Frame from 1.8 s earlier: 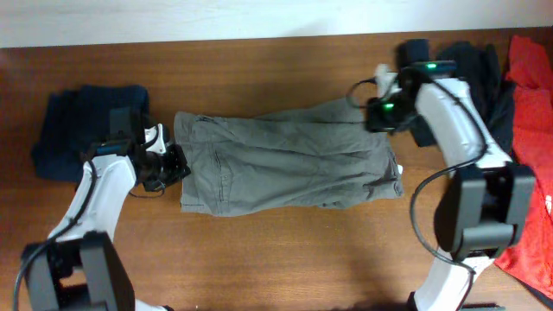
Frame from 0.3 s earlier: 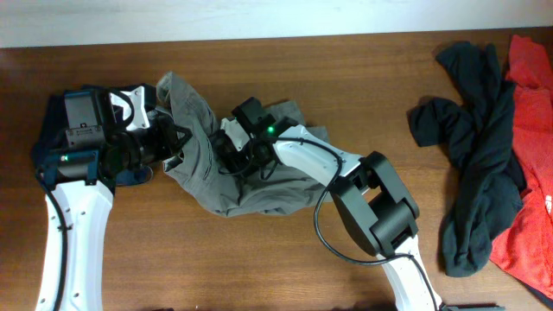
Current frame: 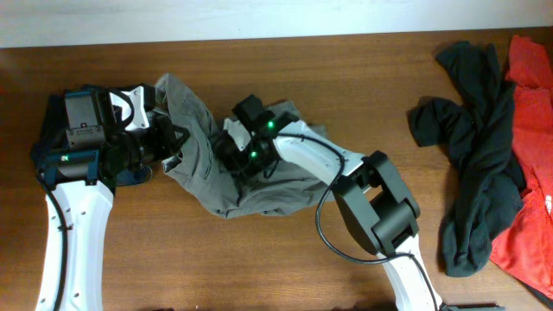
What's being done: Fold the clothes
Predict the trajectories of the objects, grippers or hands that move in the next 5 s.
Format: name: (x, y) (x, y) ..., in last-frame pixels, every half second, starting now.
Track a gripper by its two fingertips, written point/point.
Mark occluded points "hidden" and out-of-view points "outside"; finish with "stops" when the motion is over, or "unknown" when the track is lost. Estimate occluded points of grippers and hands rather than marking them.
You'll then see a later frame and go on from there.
grey shorts: (243, 161) (256, 160) (268, 161) (274, 162) (276, 163) (276, 164) (274, 164) (273, 164) (273, 164) (279, 165) (290, 157)
robot's left gripper: (188, 134)/(188, 134) (195, 135)/(195, 135) (235, 136)/(235, 136) (264, 143)/(264, 143) (283, 141)/(284, 141) (288, 139)/(289, 139) (279, 133)/(298, 133) (240, 129)/(260, 125) (227, 137)/(248, 132) (231, 156)/(250, 151) (231, 193)/(243, 190)
robot's right gripper: (230, 174)/(243, 166) (297, 123)/(316, 120) (317, 163)/(335, 161) (317, 168)/(335, 166) (304, 169)/(321, 166) (302, 169)/(319, 167) (303, 169)/(319, 167) (327, 123)/(347, 123) (292, 145)/(309, 138) (304, 203)/(322, 198) (323, 161)/(345, 157)

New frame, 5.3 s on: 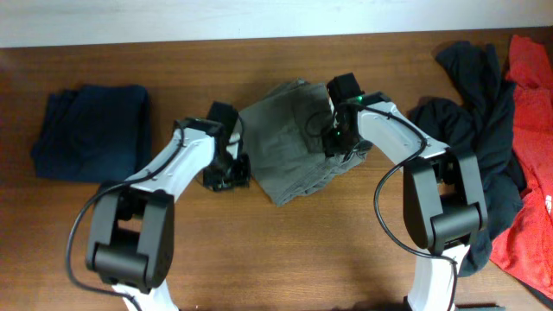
grey shorts: (295, 143) (295, 143) (294, 145) (293, 156) (293, 158) (295, 158) (295, 159) (255, 156) (148, 127) (119, 117) (101, 118)
robot's left gripper: (236, 189)/(249, 187) (206, 83)/(232, 79) (233, 148)/(243, 146) (230, 196)/(231, 196) (218, 129)/(253, 123) (237, 154)/(269, 147) (268, 150)/(275, 150) (226, 149)/(226, 148) (122, 114)/(123, 114) (96, 102)/(97, 102) (70, 103)/(71, 103)
robot's right gripper: (329, 150)/(351, 146) (331, 118)/(356, 114) (335, 110)/(362, 106) (355, 113)/(383, 111) stops

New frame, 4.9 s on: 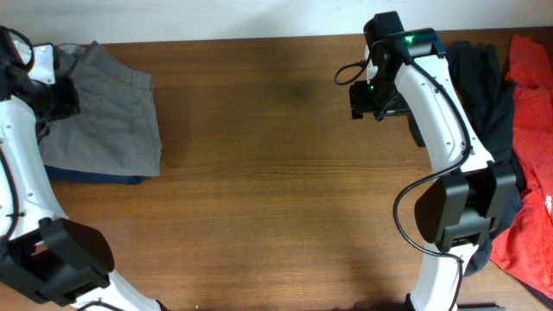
grey shorts: (102, 117) (98, 123) (97, 127) (95, 132) stops
robot's left gripper: (72, 105)/(73, 105) (60, 112)/(61, 111) (59, 123)/(60, 123) outside/(42, 135) (60, 112)/(98, 95) (138, 115)/(176, 108) (133, 141)/(175, 133) (143, 160)/(189, 158) (122, 180)/(177, 185) (116, 191)/(171, 194) (116, 191)/(171, 194)
robot's right gripper: (357, 115)/(386, 113) (357, 115)/(386, 113) (357, 115)/(386, 113) (357, 115)/(386, 113) (340, 115)/(381, 114) (338, 119)/(377, 122) (359, 135)/(402, 141) (390, 140)/(444, 141) (390, 188)/(441, 185) (383, 199)/(431, 196) (388, 198)/(437, 198)

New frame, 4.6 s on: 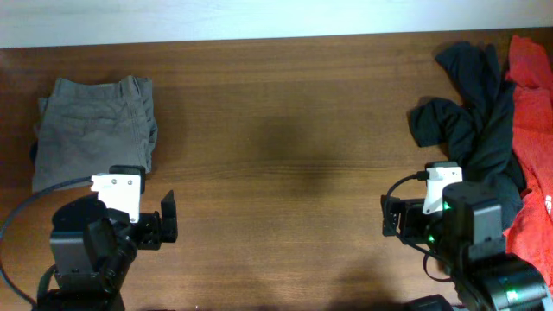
robot's left gripper: (116, 191)/(171, 194) (116, 191)/(171, 194) (116, 192)/(171, 194) (116, 192)/(171, 194) (116, 192)/(171, 194) (116, 192)/(171, 194) (111, 194)/(168, 197) (128, 218)/(179, 219) (132, 194)/(182, 193) (139, 198)/(186, 198) (139, 198)/(186, 198)
robot's right gripper: (382, 199)/(430, 196) (395, 194)/(445, 194) (400, 198)/(449, 196) (390, 189)/(438, 181) stops

